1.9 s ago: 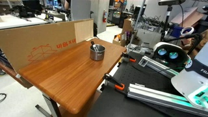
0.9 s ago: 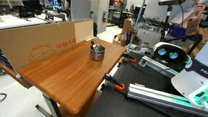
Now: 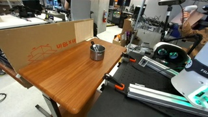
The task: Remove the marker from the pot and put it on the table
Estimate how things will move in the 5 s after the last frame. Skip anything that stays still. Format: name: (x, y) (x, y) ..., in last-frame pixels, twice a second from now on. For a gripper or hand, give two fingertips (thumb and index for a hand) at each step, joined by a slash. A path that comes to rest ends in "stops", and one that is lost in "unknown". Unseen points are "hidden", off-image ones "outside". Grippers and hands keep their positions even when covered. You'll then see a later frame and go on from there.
white VR controller: (188, 11) (180, 17) (174, 22) (170, 26) (170, 27) (169, 27) (171, 25) (171, 24) stops
human hand: (188, 13)/(183, 13) (179, 18)/(175, 18) (173, 23)/(169, 24) (170, 28)/(166, 28) (169, 29)/(165, 29) (169, 28)/(165, 29) (170, 27)/(166, 27) (171, 26)/(167, 26) stops
gripper: (127, 6)/(120, 6) (114, 18)/(106, 18) (106, 30)/(97, 30) (103, 39)/(94, 40) (100, 42)/(91, 44) (97, 45)/(92, 46) (94, 43)/(92, 44) (93, 43)/(91, 43) (93, 43)/(91, 43) (93, 42)/(87, 44) (95, 40)/(85, 43)

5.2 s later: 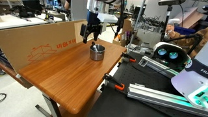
black and white marker: (96, 49) (96, 49) (95, 48) (90, 38) (87, 38) (86, 50) (83, 59) (80, 66) stops
white VR controller: (172, 24) (171, 25) (174, 19) (176, 14) (174, 16) (171, 21) (169, 24) (167, 25) (170, 21) (175, 13) hidden
human hand: (171, 25)/(167, 26) (171, 26)/(167, 27) (174, 21)/(169, 21) (175, 16)/(171, 16) (174, 18)/(169, 18) (171, 24)/(167, 24) (169, 26)/(165, 27) (168, 27)/(163, 28) (170, 23)/(165, 24) (175, 16)/(170, 16) outside
gripper: (94, 40)/(85, 43) (94, 44)/(90, 45) (93, 44)/(91, 44) (88, 32)/(86, 32) (85, 27)/(82, 27) (84, 45)/(82, 45) (80, 58)/(77, 58) (79, 61)/(75, 62) (82, 57)/(70, 59) (79, 50)/(63, 51) (72, 31)/(53, 28)

